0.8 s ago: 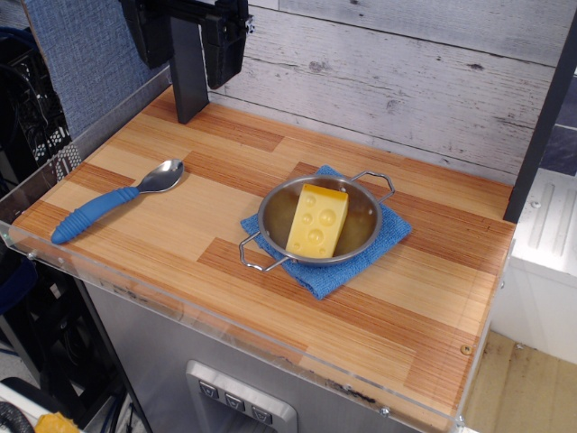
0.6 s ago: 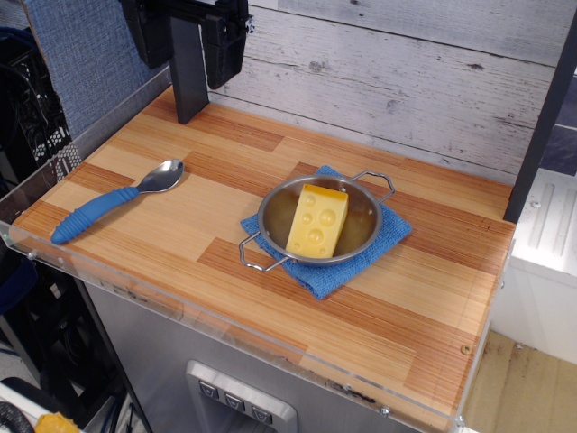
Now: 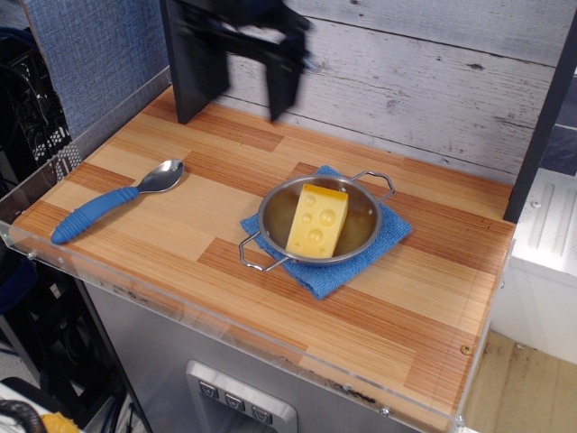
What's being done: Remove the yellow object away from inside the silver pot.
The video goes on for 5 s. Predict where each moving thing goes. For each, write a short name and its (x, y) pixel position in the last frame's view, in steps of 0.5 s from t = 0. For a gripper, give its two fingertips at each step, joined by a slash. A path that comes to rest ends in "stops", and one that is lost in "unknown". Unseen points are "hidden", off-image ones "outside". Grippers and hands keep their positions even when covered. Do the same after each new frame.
yellow cheese wedge: (317, 222) (317, 222) (317, 222) (317, 220) (320, 220) (320, 223) (316, 216) (307, 196) (298, 175) (334, 207) (365, 243)
black robot gripper: (212, 97)/(275, 120) (278, 154)/(342, 181) (261, 183)/(320, 211) (261, 203)/(319, 230) (277, 211)/(339, 235) (281, 222)/(343, 246) (282, 220)/(343, 245) (276, 201)/(336, 226) (270, 181)/(329, 206) (305, 210)/(363, 241) (334, 243)/(390, 279)

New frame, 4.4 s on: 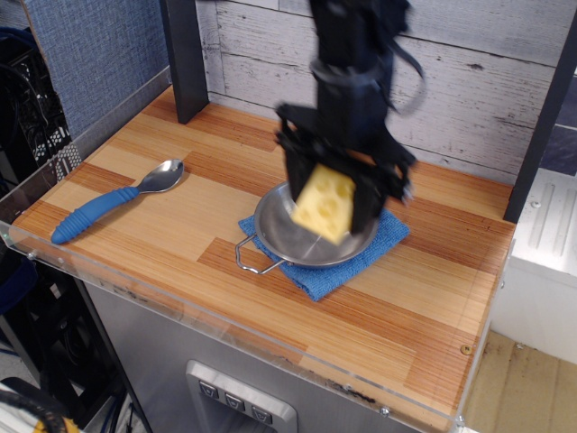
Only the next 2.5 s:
yellow cheese wedge: (328, 200) (359, 236) (390, 272) (421, 308) (427, 315) (427, 315)
black robot gripper: (299, 203)/(357, 233) (328, 236)/(385, 272) (357, 270)/(412, 311) (386, 303)/(440, 349) (350, 250)/(413, 289) (299, 175)/(373, 205)

